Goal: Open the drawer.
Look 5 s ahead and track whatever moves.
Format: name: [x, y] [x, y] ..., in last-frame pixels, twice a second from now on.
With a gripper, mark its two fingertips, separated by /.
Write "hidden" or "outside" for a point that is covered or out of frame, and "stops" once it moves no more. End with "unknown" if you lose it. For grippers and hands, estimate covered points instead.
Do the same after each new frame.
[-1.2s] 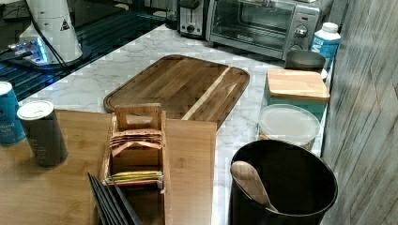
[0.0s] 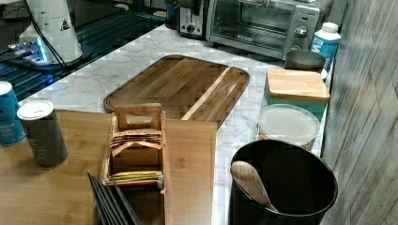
wooden drawer: hidden hidden hidden hidden hidden hidden hidden hidden hidden [102, 154] [109, 138]
black robot gripper: [172, 21]/[180, 6] [165, 44]/[175, 28] [154, 67]/[165, 50] [138, 90]/[149, 71] [124, 106]/[137, 87] [114, 113]/[131, 94] [105, 121]/[124, 101] [104, 123]/[125, 105] [110, 121]/[129, 104] [114, 116]/[130, 102] [124, 103]/[138, 91]

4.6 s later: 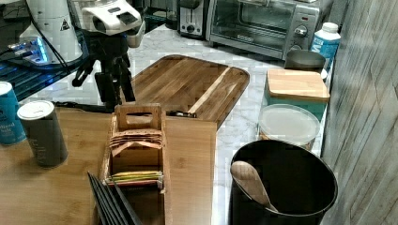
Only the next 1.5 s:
wooden drawer: [102, 154] [110, 134] [119, 114] [121, 106]
black robot gripper: [114, 115]/[131, 101] [126, 100]/[140, 88] [137, 85]/[149, 74] [141, 80]/[153, 69]

